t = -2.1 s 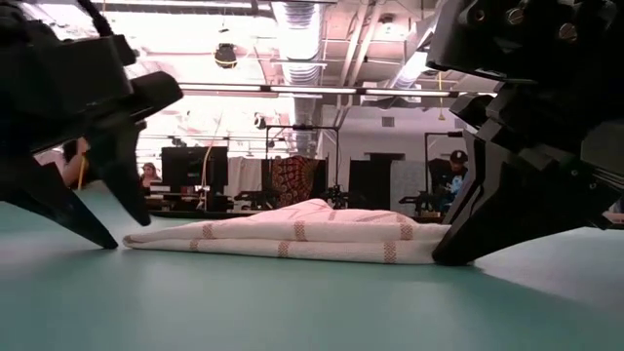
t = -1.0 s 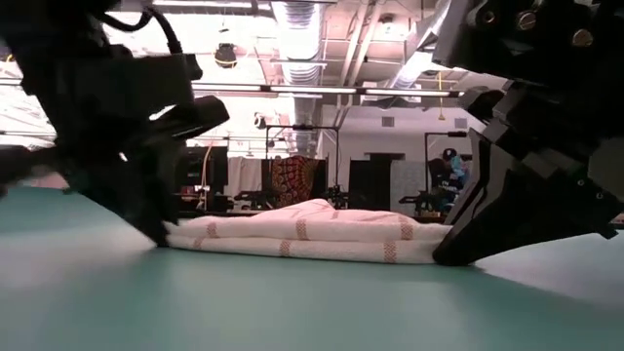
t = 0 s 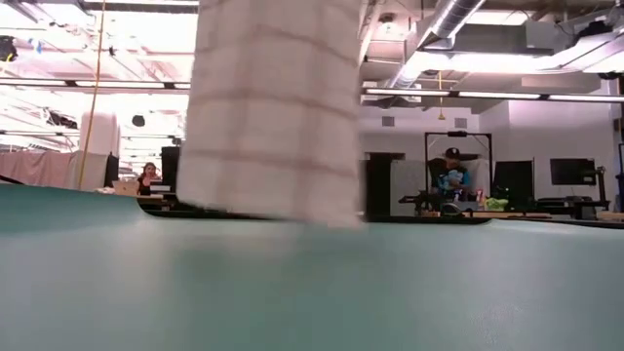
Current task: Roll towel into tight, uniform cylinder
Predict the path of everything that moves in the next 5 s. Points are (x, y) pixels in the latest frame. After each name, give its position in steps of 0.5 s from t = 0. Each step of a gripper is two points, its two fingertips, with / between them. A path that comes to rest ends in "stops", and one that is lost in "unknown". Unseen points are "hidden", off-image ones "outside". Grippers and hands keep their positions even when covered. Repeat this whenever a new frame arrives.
white towel with red checks: (273, 102) (290, 109) (278, 114) (286, 112) (299, 132) (298, 168) (297, 205) (309, 211) (314, 220) (312, 224) (308, 221)
left gripper: outside outside (215, 3)/(221, 0) (233, 18)/(238, 15) (227, 70)/(232, 67) (197, 140)/(203, 136) (167, 211)/(175, 205) (195, 199)/(202, 193) (206, 214)/(214, 209) (201, 220)/(209, 215) (191, 214)/(199, 207)
right gripper: outside outside outside (347, 32)/(343, 27) (360, 67)/(355, 62) (381, 126)/(375, 120) (403, 184)/(395, 177) (414, 210)/(406, 205) (415, 226)/(407, 221) (412, 230)/(405, 226) (413, 231)/(405, 227)

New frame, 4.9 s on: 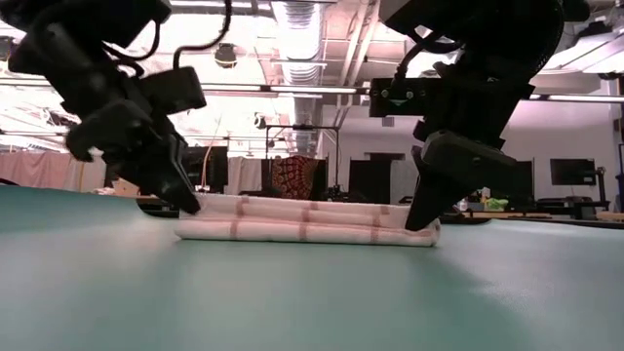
left gripper: (192, 214)/(200, 208) (187, 211)/(194, 203) (213, 190)/(220, 184) (218, 199)/(225, 193) (219, 212)/(226, 207) (220, 225)/(228, 221) stops
right gripper: (412, 231)/(405, 227) (413, 231)/(406, 227) (413, 231)/(406, 227) (416, 203)/(408, 195) (418, 170)/(412, 158) (421, 138)/(415, 121) (410, 173)/(405, 160) (398, 218)/(392, 211) (404, 204)/(398, 196) (419, 184)/(413, 178) (412, 170)/(406, 162)

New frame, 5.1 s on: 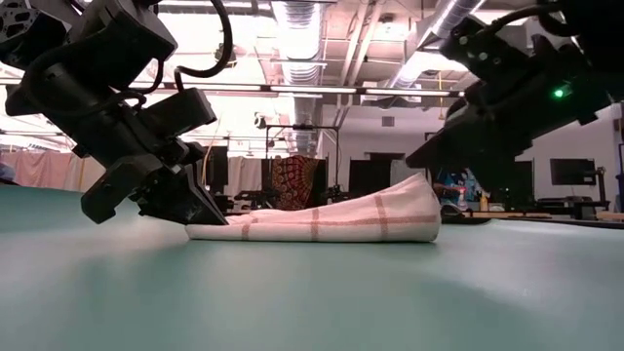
white towel with red checks: (318, 219) (317, 222) (316, 225) (315, 228) (316, 225) (316, 224) (315, 225) (322, 224) (333, 223) (330, 221) (325, 222)
left gripper: (220, 227)/(228, 223) (220, 227)/(228, 224) (220, 227)/(228, 224) (220, 227)/(228, 224) (220, 227)/(228, 224) (220, 227)/(228, 224) (220, 227)/(228, 224) (221, 228)/(229, 225) (222, 230)/(231, 226) (216, 230)/(226, 224) (207, 203)/(217, 196)
right gripper: (410, 168)/(405, 160) (410, 185)/(404, 178) (409, 202)/(403, 196) (409, 219)/(402, 214) (416, 176)/(407, 166) (410, 220)/(399, 190) (401, 241)/(401, 215) (414, 237)/(418, 216) (437, 233)/(436, 210) (423, 223)/(424, 206) (417, 226)/(419, 209)

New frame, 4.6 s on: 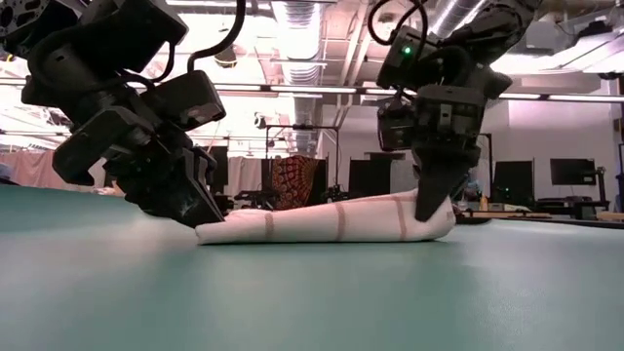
white towel with red checks: (330, 220) (324, 222) (319, 223) (318, 223) (314, 222) stops
left gripper: (215, 230)/(225, 223) (205, 196)/(215, 189) (196, 162)/(205, 155) (208, 220)/(218, 212) (229, 224)/(237, 215) (226, 219)/(234, 211) (226, 223)/(234, 215) (225, 226)/(233, 220) (229, 229)/(237, 225) stops
right gripper: (420, 221)/(422, 205) (416, 227)/(418, 210) (411, 232)/(414, 214) (411, 232)/(414, 214) (409, 232)/(412, 214) (405, 232)/(409, 214) (405, 232)/(409, 214) (405, 232)/(409, 214) (401, 224)/(403, 208) (389, 183)/(386, 175) (378, 157)/(373, 150)

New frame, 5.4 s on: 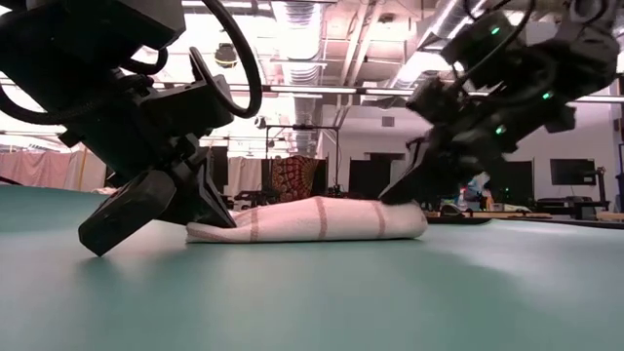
white towel with red checks: (309, 220) (301, 225) (299, 223) (299, 223) (299, 224) (298, 225) stops
left gripper: (230, 229)/(238, 225) (208, 228)/(216, 224) (215, 151)/(223, 145) (268, 144)/(274, 139) (297, 188)/(304, 182) (300, 224)/(306, 219) (293, 228)/(299, 224) (290, 229)/(296, 225) (290, 229)/(295, 225) (290, 230)/(296, 226) (281, 223)/(288, 219)
right gripper: (386, 205)/(378, 198) (371, 222)/(364, 216) (371, 222)/(364, 216) (371, 222)/(364, 216) (371, 222)/(364, 216) (371, 223)/(363, 217) (372, 204)/(365, 198) (376, 173)/(369, 166) (385, 207)/(369, 187) (382, 235)/(372, 213) (371, 232)/(377, 213)

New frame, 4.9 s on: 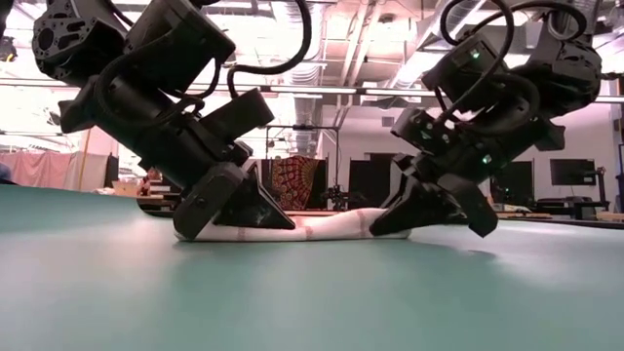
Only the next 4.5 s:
white towel with red checks: (293, 225) (293, 222) (312, 225) (331, 226) (332, 227) (335, 224) (351, 223) (376, 228) stops
left gripper: (291, 230)/(296, 226) (244, 197)/(253, 188) (216, 216)/(225, 211) (229, 171)/(237, 162) (232, 219)/(241, 212) (224, 224)/(234, 219) (234, 208)/(244, 201) (276, 188)/(284, 182) (313, 200)/(322, 192) (296, 218)/(307, 211)
right gripper: (371, 232)/(376, 213) (372, 230)/(379, 214) (408, 233)/(418, 212) (427, 233)/(432, 210) (429, 232)/(434, 209) (427, 220)/(439, 204) (440, 215)/(460, 203) (478, 232)/(493, 211) stops

